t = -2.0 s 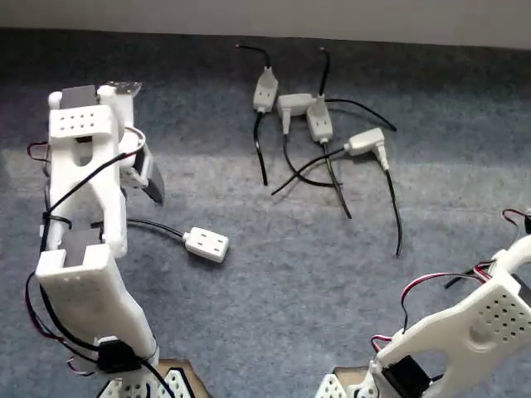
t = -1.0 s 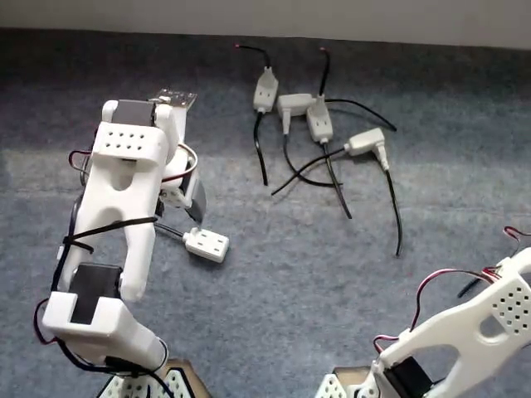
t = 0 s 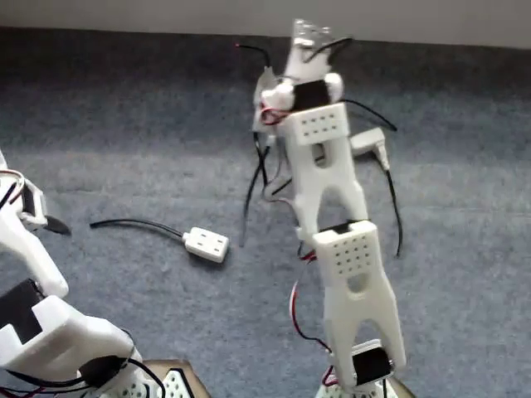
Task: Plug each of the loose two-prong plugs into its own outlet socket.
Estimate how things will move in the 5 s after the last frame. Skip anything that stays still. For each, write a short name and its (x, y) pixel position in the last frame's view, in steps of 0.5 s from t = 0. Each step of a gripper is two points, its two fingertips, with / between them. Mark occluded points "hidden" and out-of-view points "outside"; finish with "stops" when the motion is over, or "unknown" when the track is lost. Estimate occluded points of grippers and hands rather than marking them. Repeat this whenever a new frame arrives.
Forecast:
white two-prong plug: (273, 136) (250, 142) (227, 148) (203, 154) stops
left gripper: (21, 241)/(71, 234) (51, 212)/(105, 208) (82, 182)/(140, 181) (112, 153)/(174, 155) (156, 148)/(205, 157) (190, 145)/(228, 158) (188, 149)/(221, 158) (187, 153)/(215, 157) (193, 154)/(214, 158) stops
right gripper: (266, 135)/(283, 138) (282, 119)/(304, 123) (298, 103)/(324, 109) (314, 86)/(345, 95) (339, 81)/(372, 92) (358, 76)/(393, 90) stops

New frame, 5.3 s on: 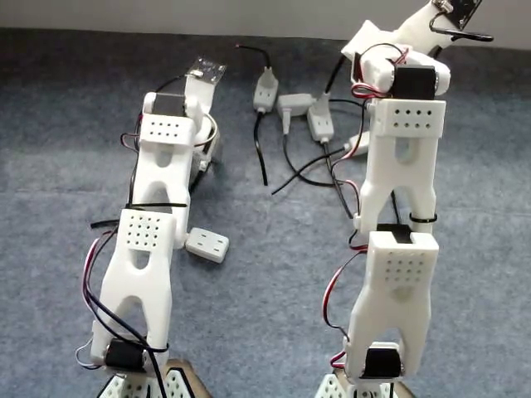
white two-prong plug: (207, 155) (208, 155) (210, 156) (202, 123) (186, 66) (184, 79) (193, 109) (210, 113) (219, 111) (220, 110) (211, 111)
left gripper: (197, 153)/(213, 162) (199, 154)/(214, 162) (202, 155)/(217, 162) (193, 121)/(209, 127) (177, 65)/(197, 70) (174, 78)/(195, 84) (183, 109)/(205, 113) (200, 112)/(224, 116) (209, 110)/(233, 115) (209, 110)/(234, 115) (201, 109)/(226, 113)
right gripper: (358, 76)/(393, 90) (358, 76)/(393, 90) (358, 76)/(393, 90) (363, 73)/(397, 86) (367, 73)/(402, 86) (364, 73)/(399, 86) (356, 72)/(391, 85) (310, 78)/(345, 85) (264, 88)/(300, 91) (233, 98)/(271, 99) (233, 102)/(271, 101)

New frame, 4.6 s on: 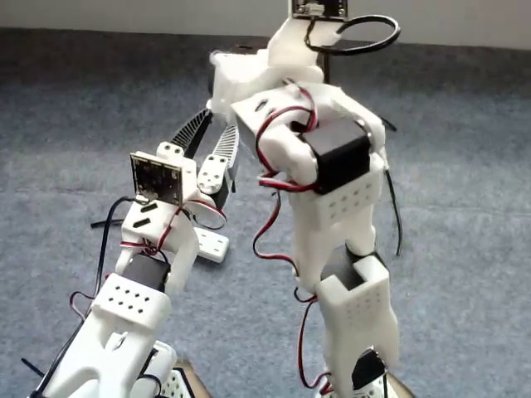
white two-prong plug: (220, 110) (209, 111) (199, 111) (192, 113) (201, 115) (212, 125) (148, 135) (74, 165) (60, 200) (63, 209) (63, 209)
left gripper: (209, 109)/(234, 115) (198, 109)/(224, 113) (188, 108)/(215, 111) (182, 110)/(209, 110) (191, 113)/(215, 116) (202, 121)/(222, 131) (139, 130)/(156, 142) (64, 163)/(82, 170) (50, 200)/(69, 203) (53, 209)/(71, 211) (53, 209)/(71, 211)
right gripper: (227, 100)/(265, 100) (235, 103)/(273, 102) (244, 105)/(280, 103) (250, 107)/(285, 103) (275, 95)/(310, 96) (317, 78)/(353, 85) (321, 81)/(357, 87) (275, 132)/(307, 130) (209, 204)/(235, 188) (186, 239)/(210, 217) (188, 256)/(211, 232)

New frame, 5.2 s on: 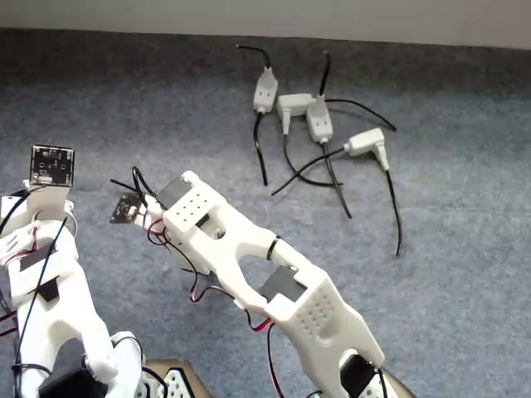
white two-prong plug: (63, 209) (63, 209) (66, 212) (66, 212) (66, 213) (68, 215) (17, 223) hidden (10, 197) (67, 164) (111, 147)
white outlet socket: (196, 251) (193, 247) (184, 233) (168, 210) (157, 199) (155, 197) (154, 201) (142, 205) (149, 210) stops
left gripper: (53, 209)/(71, 211) (53, 209)/(71, 211) (56, 212)/(75, 215) (56, 212)/(75, 215) (56, 213)/(74, 215) (58, 215)/(76, 218) (12, 224)/(25, 225) outside (1, 198)/(18, 200) (58, 162)/(76, 168) (102, 144)/(118, 154)
right gripper: (189, 262)/(212, 238) (187, 257)/(207, 235) (179, 245)/(193, 221) (163, 222)/(175, 198) (154, 211)/(164, 187) (153, 209)/(163, 185) (151, 213)/(161, 188) (139, 217)/(151, 192) (238, 137)/(265, 129) (319, 140)/(350, 143) (350, 151)/(378, 158)

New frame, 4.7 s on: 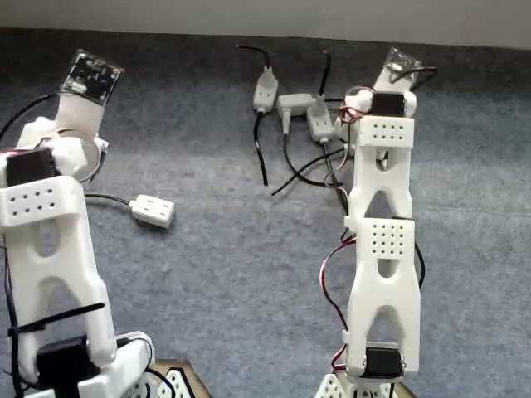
white two-prong plug: (96, 147) (121, 148) (147, 149) (162, 153) (163, 161) (163, 170) (188, 182) (155, 192) (160, 194) (168, 199) (170, 200)
left gripper: (87, 144)/(105, 153) (113, 144)/(127, 155) (138, 144)/(150, 157) (154, 148)/(164, 162) (154, 161)/(166, 172) (155, 173)/(168, 182) (181, 183)/(190, 194) (152, 190)/(156, 203) (157, 191)/(160, 204) (165, 195)/(167, 208) (167, 197)/(168, 210)
right gripper: (347, 152)/(377, 158) (353, 151)/(379, 158) (358, 150)/(381, 159) stops

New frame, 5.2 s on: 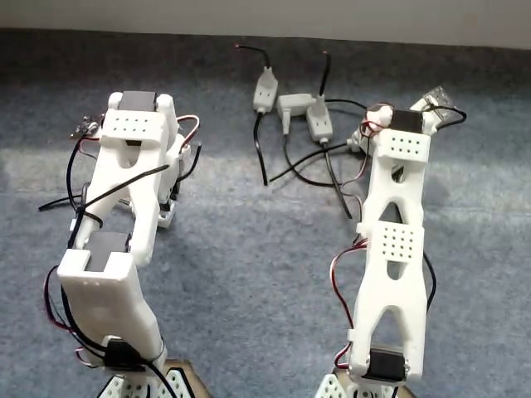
left gripper: (165, 197)/(167, 210) (164, 197)/(166, 211) (160, 196)/(163, 209) (160, 198)/(162, 213) (159, 200)/(162, 215) (156, 196)/(159, 224) (152, 194)/(156, 231) (153, 193)/(158, 228) (174, 171)/(182, 198) (206, 135)/(221, 153) (238, 100)/(259, 108)

